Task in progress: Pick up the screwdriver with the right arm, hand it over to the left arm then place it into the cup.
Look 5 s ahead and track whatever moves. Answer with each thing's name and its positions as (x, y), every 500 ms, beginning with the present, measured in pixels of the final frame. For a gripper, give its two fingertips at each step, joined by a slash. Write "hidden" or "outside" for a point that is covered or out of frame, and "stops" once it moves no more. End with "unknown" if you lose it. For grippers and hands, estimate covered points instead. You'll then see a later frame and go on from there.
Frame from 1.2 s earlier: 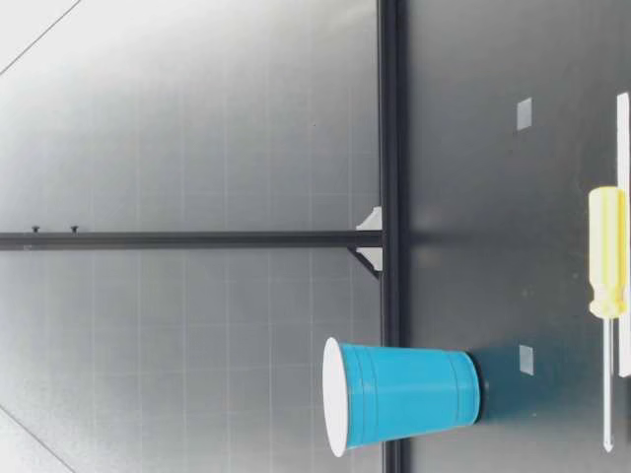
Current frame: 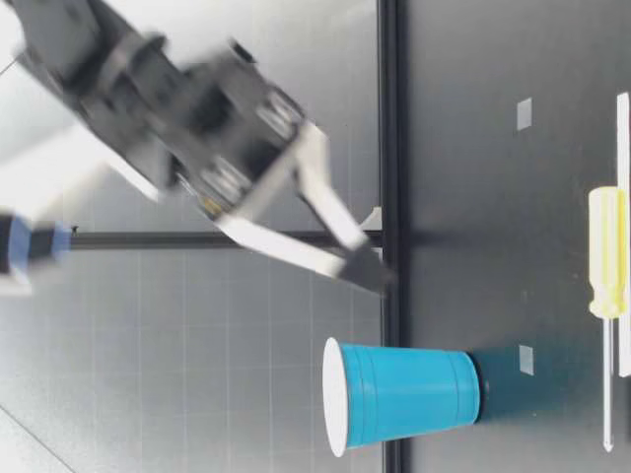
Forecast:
yellow-handled screwdriver: (607, 291) (607, 291) (607, 291) (607, 290) (506, 299) (380, 310) (254, 321) (252, 342) (249, 362) (246, 382) (277, 388)
right gripper: (385, 295)/(396, 279) (517, 302)/(499, 290) (624, 307)/(587, 299) (628, 306)/(612, 301) (518, 316)/(513, 311) (379, 329)/(383, 323) (240, 342)/(252, 335) (211, 332)/(229, 321) (182, 323)/(205, 307) (153, 313)/(181, 294) (107, 261)/(142, 250)
left gripper: outside outside outside outside outside outside (128, 436)/(160, 408) (133, 423)/(159, 404) (139, 410)/(158, 400) (144, 397)/(158, 396) (183, 394)/(194, 394)

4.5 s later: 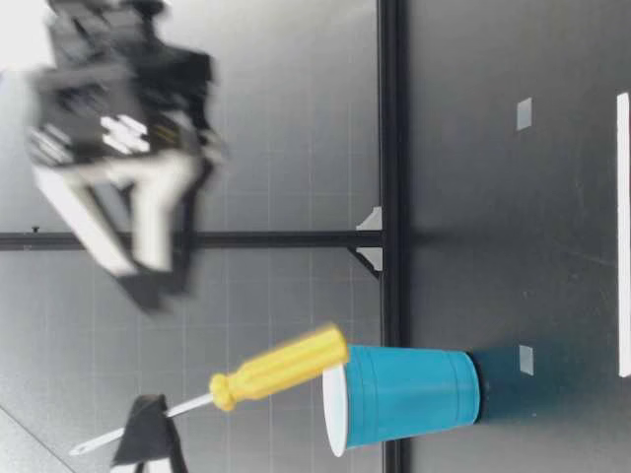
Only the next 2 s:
yellow-handled screwdriver: (246, 382) (277, 388) (308, 395) (350, 406) (380, 416)
right gripper: (153, 313)/(181, 294) (107, 261)/(142, 250) (62, 208)/(103, 206) (57, 189)/(100, 190) (71, 191)/(111, 192)
left gripper: (144, 397)/(158, 396) (183, 394)/(194, 394) (222, 391)/(231, 391) (190, 379)/(199, 380) (142, 368)/(152, 370)

